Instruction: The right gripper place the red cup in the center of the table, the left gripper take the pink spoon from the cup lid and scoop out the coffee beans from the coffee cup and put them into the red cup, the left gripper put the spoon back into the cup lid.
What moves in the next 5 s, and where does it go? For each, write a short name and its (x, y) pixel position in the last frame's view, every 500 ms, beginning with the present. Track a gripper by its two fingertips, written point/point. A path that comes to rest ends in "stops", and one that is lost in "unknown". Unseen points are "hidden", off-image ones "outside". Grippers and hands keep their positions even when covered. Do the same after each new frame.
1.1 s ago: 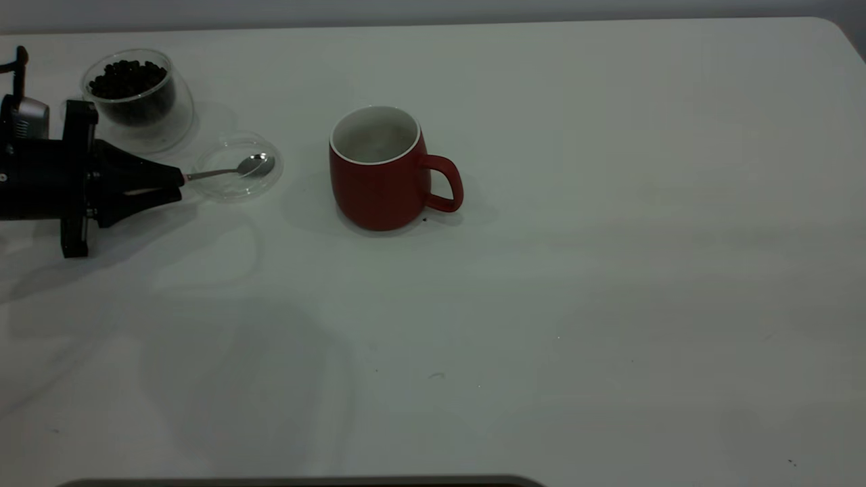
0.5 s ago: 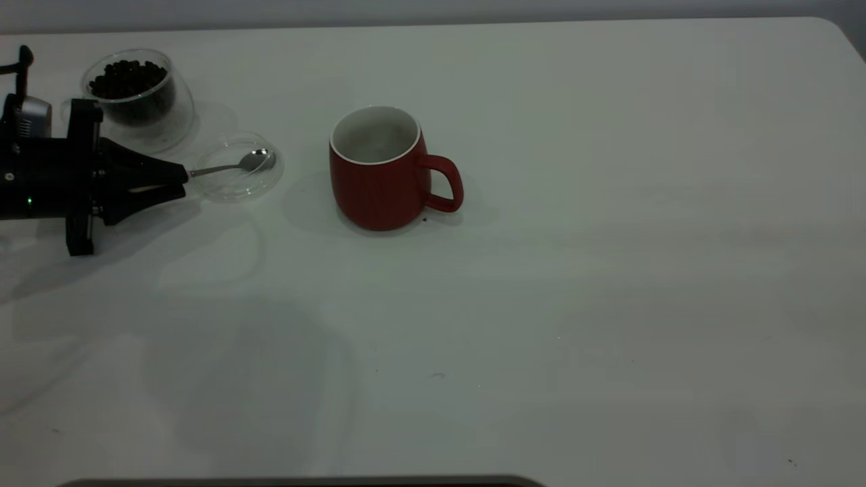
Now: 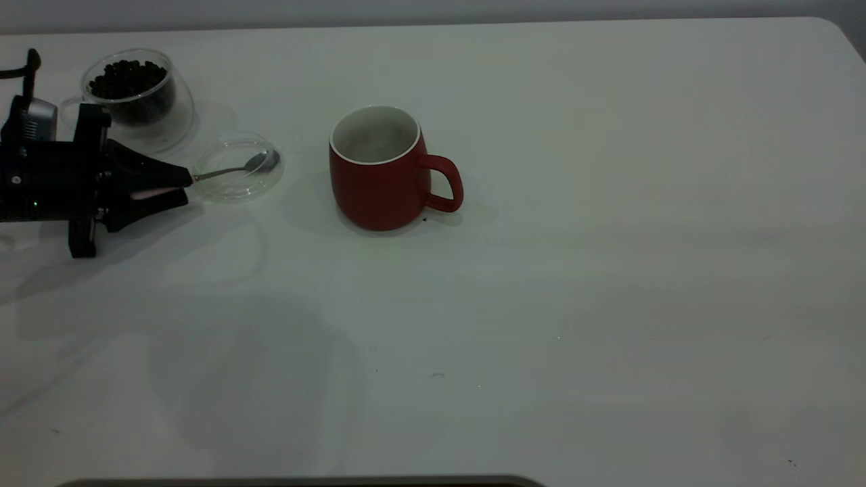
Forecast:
robot's left gripper: (201, 215)/(205, 197) (200, 218)/(206, 188) (168, 220)/(172, 190) (152, 205)/(154, 173) (75, 68)/(81, 29) outside outside outside outside outside outside

